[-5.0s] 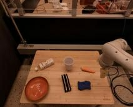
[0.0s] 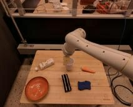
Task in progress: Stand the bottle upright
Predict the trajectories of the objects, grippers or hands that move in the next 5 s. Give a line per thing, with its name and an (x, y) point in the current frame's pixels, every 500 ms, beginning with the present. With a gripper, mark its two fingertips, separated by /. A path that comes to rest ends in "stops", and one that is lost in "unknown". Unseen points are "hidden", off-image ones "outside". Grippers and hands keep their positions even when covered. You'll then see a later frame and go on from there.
robot's right gripper: (65, 65)/(64, 51) (63, 65)/(60, 52) (60, 66)/(57, 52) (58, 66)/(55, 53) (56, 67)/(52, 54) (53, 68)/(50, 55) (52, 69)/(49, 56) (51, 70)/(48, 58) (51, 71)/(48, 59) (50, 71)/(48, 59) (50, 72)/(47, 60)

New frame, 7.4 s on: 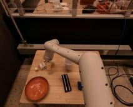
small white bottle: (45, 64) (45, 64) (45, 64) (45, 64) (45, 65) (45, 65) (46, 64) (46, 63) (46, 61) (53, 62) (60, 63)
robot's right gripper: (48, 71)/(44, 60) (48, 70)/(44, 60) (48, 70)/(43, 61) (46, 70)/(42, 61) (46, 71)/(41, 62) (44, 69)/(42, 65) (43, 67)/(43, 66) (43, 64)/(43, 62) (48, 63)/(48, 61) (57, 62)/(57, 60) (62, 63)/(62, 61)

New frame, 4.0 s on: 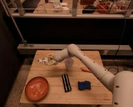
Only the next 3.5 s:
small white bottle: (46, 61) (53, 62) (60, 63) (66, 65) (69, 68) (68, 69) (72, 65) (79, 62)
robot's right gripper: (48, 63)/(48, 61) (57, 62)/(57, 60) (62, 63)/(62, 61) (69, 67)/(69, 65) (72, 71)/(73, 69) (71, 71)/(72, 69) (75, 67)/(76, 65) (82, 65)/(83, 63)

